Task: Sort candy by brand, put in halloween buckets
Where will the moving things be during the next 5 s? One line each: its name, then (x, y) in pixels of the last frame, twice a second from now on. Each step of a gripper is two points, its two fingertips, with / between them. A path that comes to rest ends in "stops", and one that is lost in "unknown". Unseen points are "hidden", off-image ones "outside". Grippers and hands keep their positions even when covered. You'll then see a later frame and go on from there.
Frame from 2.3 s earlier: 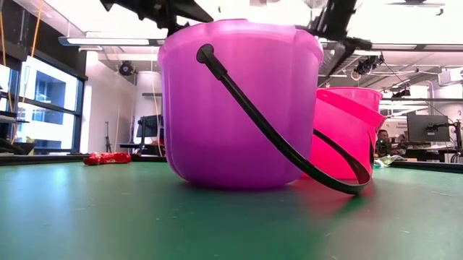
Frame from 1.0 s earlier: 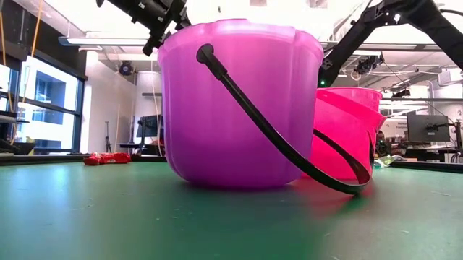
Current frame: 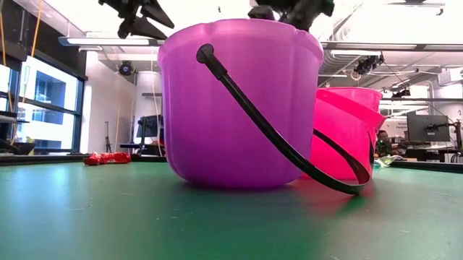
robot's left gripper: (167, 39)/(174, 29) (165, 36)/(169, 22) (135, 34)/(139, 4) outside outside (55, 77)/(55, 73) (229, 38)/(229, 37) (247, 63)/(255, 52) (180, 41)/(185, 25) (150, 70)/(155, 58) (163, 73)/(172, 60)
robot's right gripper: (253, 75)/(254, 77) (245, 72)/(259, 84) (320, 58)/(330, 65) (327, 44)/(335, 51) (328, 45)/(335, 52) (327, 45)/(335, 52) (324, 45)/(335, 52) (321, 46)/(334, 52) (328, 82)/(345, 81) (351, 141)/(371, 141) (362, 166)/(378, 162)

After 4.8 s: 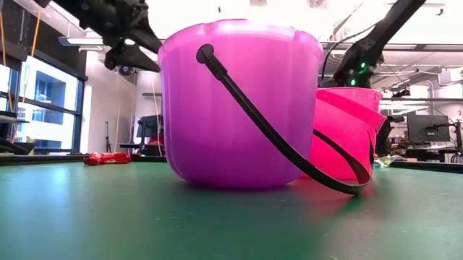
robot's left gripper: (161, 71)/(169, 58) (163, 75)/(172, 62) (145, 50)/(149, 33) (142, 52)/(142, 34) (140, 35)/(138, 7) outside outside outside outside outside (15, 71)/(15, 71)
robot's right gripper: (359, 159)/(377, 156) (368, 164)/(372, 163) (328, 117)/(328, 117) (239, 56)/(240, 57) (239, 69)/(250, 85) (279, 66)/(287, 82) (281, 70)/(288, 83) (285, 75)/(292, 86) (285, 76)/(293, 87) stops

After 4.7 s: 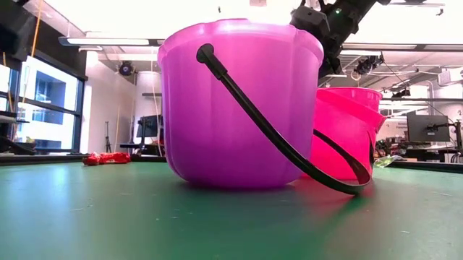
robot's left gripper: outside (102, 64)/(102, 64) (214, 40)/(214, 40) (240, 80)/(245, 71) (219, 41)/(228, 22) (210, 40)/(220, 24) (212, 39)/(222, 22) (212, 40)/(221, 24) (212, 40)/(221, 23) (193, 12)/outside (179, 19)/(187, 3)
robot's right gripper: (286, 78)/(295, 88) (285, 77)/(293, 87) (260, 56)/(271, 69) (265, 52)/(276, 65) (334, 116)/(350, 119) (349, 152)/(362, 151) (369, 149)/(377, 145) (379, 160)/(384, 154) (385, 162)/(387, 159) (367, 141)/(367, 141) (276, 83)/(276, 83)

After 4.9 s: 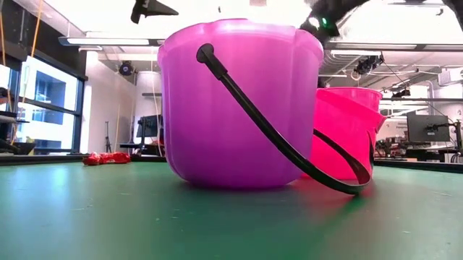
robot's left gripper: (179, 14)/outside (177, 17)/(184, 0) (171, 17)/outside outside outside outside outside (143, 29)/(144, 28) (249, 46)/(251, 43) (236, 55)/(245, 35) (207, 74)/(216, 53)
robot's right gripper: (288, 92)/(288, 92) (253, 72)/(254, 73) (272, 58)/(275, 73) (311, 18)/(308, 34) (316, 6)/(311, 23) (319, 1)/(312, 20) (316, 0)/(310, 19) (312, 7)/(307, 22) (304, 15)/(307, 28) (300, 18)/(312, 31) (344, 96)/(364, 97)

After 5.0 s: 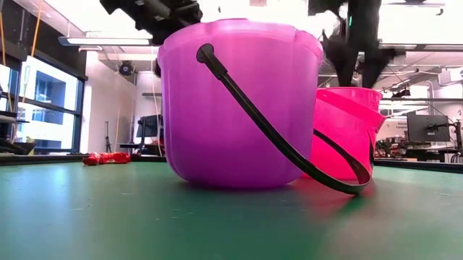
robot's left gripper: (207, 74)/(216, 53) (202, 69)/(212, 50) (200, 73)/(211, 55) (198, 70)/(207, 51) (175, 32)/(180, 11) (163, 19)/outside (58, 62)/(54, 30) outside outside outside (165, 30)/(165, 30)
robot's right gripper: (344, 96)/(364, 97) (341, 147)/(360, 149) (337, 164)/(356, 167) (346, 153)/(348, 153) (273, 61)/(274, 63) (243, 57)/(251, 71) (268, 32)/(277, 46) (322, 66)/(327, 75) (329, 71)/(332, 81) (330, 72)/(332, 81) (314, 50)/(320, 62)

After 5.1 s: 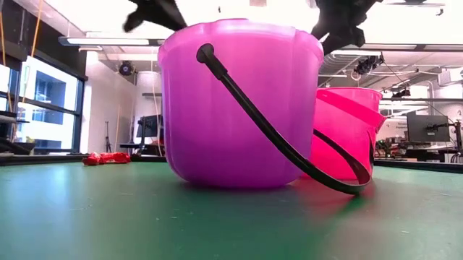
robot's left gripper: (188, 33)/(188, 33) (232, 84)/(239, 74) (220, 35)/(227, 14) (211, 36)/(221, 17) (212, 43)/(222, 26) (182, 30)/(193, 17) (179, 32)/(189, 20) (176, 38)/(186, 26) stops
robot's right gripper: (308, 46)/(315, 57) (296, 44)/(308, 57) (316, 101)/(333, 105) (320, 157)/(334, 159) (327, 160)/(331, 161) (304, 110)/(304, 110) (246, 58)/(247, 59) (243, 81)/(251, 93) (299, 104)/(313, 107) (327, 152)/(343, 154) (335, 163)/(348, 164)

